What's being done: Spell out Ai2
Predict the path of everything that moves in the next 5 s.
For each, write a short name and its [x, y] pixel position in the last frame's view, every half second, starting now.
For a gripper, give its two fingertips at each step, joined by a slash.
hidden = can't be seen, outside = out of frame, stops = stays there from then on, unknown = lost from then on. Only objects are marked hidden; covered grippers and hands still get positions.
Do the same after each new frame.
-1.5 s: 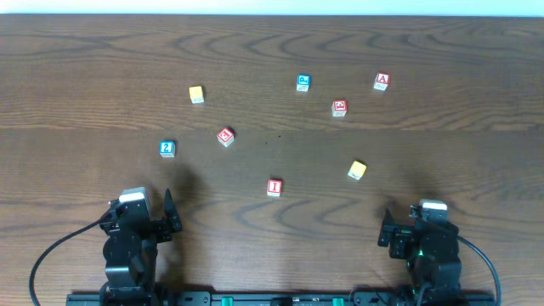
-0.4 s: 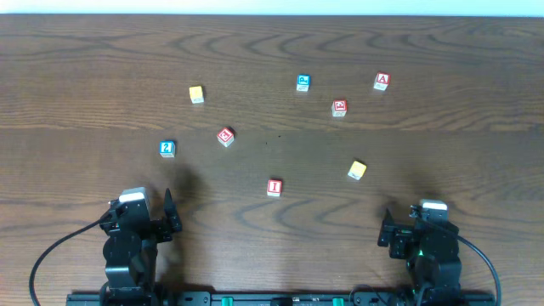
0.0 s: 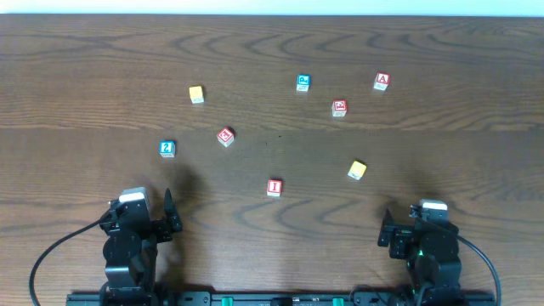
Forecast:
robot's right gripper: [388, 211]/[433, 215] [362, 197]/[395, 200] [332, 219]/[351, 210] [323, 191]/[343, 187] [291, 168]/[320, 166] [256, 180]/[292, 171] [263, 191]/[293, 187] [268, 193]/[285, 191] [272, 190]/[283, 189] [274, 157]/[285, 155] [267, 130]/[278, 128]

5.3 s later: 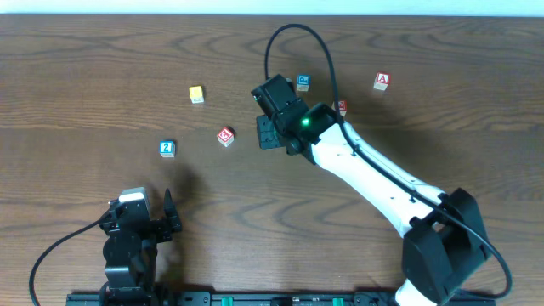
robot's right gripper: [269, 129]/[280, 128] [280, 126]/[290, 126] [275, 136]/[285, 136] [274, 140]/[284, 140] [276, 139]/[286, 139] [274, 138]/[287, 138] [268, 138]/[295, 139] [258, 99]/[299, 97] [264, 94]/[307, 87] [271, 103]/[312, 94] [297, 100]/[347, 89]

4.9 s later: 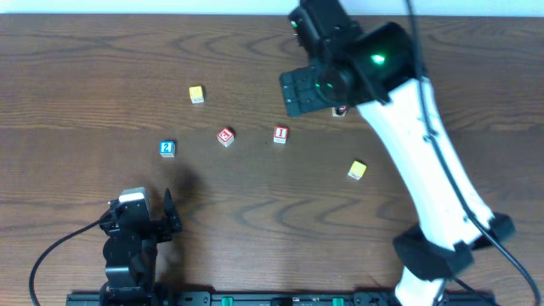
robot's left gripper: [123, 197]/[166, 191] [143, 195]/[180, 189] [162, 183]/[193, 182] [139, 168]/[176, 159] [140, 135]/[179, 137] [148, 144]/[185, 150] [157, 144]/[182, 149] [163, 143]/[180, 145] [164, 145]/[176, 147] [169, 136]/[178, 136] [260, 89]/[269, 92]
robot's right gripper: [293, 99]/[342, 88] [309, 144]/[358, 130] [336, 196]/[385, 181] [325, 173]/[373, 160] [333, 165]/[381, 155] [335, 163]/[384, 154] [336, 162]/[384, 153] [336, 162]/[384, 153] [336, 162]/[384, 153] [335, 161]/[384, 152] [347, 155]/[396, 150]

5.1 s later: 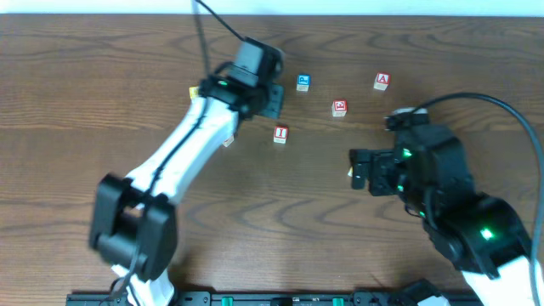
robot's left gripper: [268, 95]/[277, 98] [305, 130]/[314, 133] [299, 126]/[307, 128] [296, 128]/[304, 130] [295, 128]/[305, 131] [294, 128]/[306, 131] [299, 109]/[313, 113] [268, 70]/[280, 72] [165, 55]/[176, 51] [153, 53]/[170, 47] [152, 52]/[170, 47]
robot's right gripper: [352, 153]/[403, 149] [381, 162]/[435, 161] [381, 162]/[435, 161] [381, 162]/[435, 161] [381, 162]/[435, 161] [381, 162]/[435, 161] [381, 160]/[435, 160] [371, 109]/[422, 115] [368, 64]/[408, 72] [361, 69]/[396, 76] [370, 77]/[400, 85]

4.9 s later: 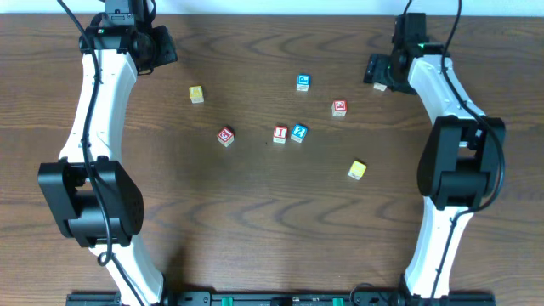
red letter A block: [382, 81] [382, 81] hidden hidden hidden [262, 108] [258, 119] hidden hidden [264, 86] hidden
robot's left gripper: [152, 52]/[170, 47] [152, 51]/[170, 46] [152, 49]/[170, 44] [152, 49]/[170, 43] [151, 46]/[170, 41] [116, 52]/[133, 45] [110, 53]/[128, 46] [111, 51]/[129, 44] [126, 50]/[146, 44] stops
robot's right gripper: [370, 76]/[401, 84] [374, 77]/[394, 83] [376, 79]/[389, 83] [377, 82]/[386, 85] [367, 58]/[376, 60] [268, 98]/[278, 97] [252, 125]/[262, 124] [237, 77]/[248, 73] [248, 67]/[258, 61] [253, 108]/[263, 105] [255, 135]/[264, 136]

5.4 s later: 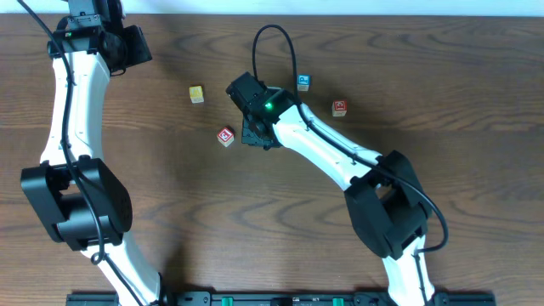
robot's left gripper: [125, 51]/[145, 45] [125, 51]/[145, 45] [125, 51]/[145, 45] [125, 51]/[145, 45] [127, 55]/[147, 49] [212, 95]/[212, 95] [255, 125]/[256, 126] [248, 134]/[248, 135] [239, 135]/[239, 135] [231, 130]/[232, 130] [245, 132]/[245, 132]
robot's right gripper: [259, 136]/[268, 137] [258, 137]/[267, 138] [258, 139]/[267, 139] [253, 137]/[270, 138] [256, 106]/[274, 106] [331, 91]/[331, 91] [330, 135]/[330, 135] [323, 143]/[323, 143] [319, 148]/[319, 148] [317, 144]/[317, 144] [310, 139]/[310, 139]

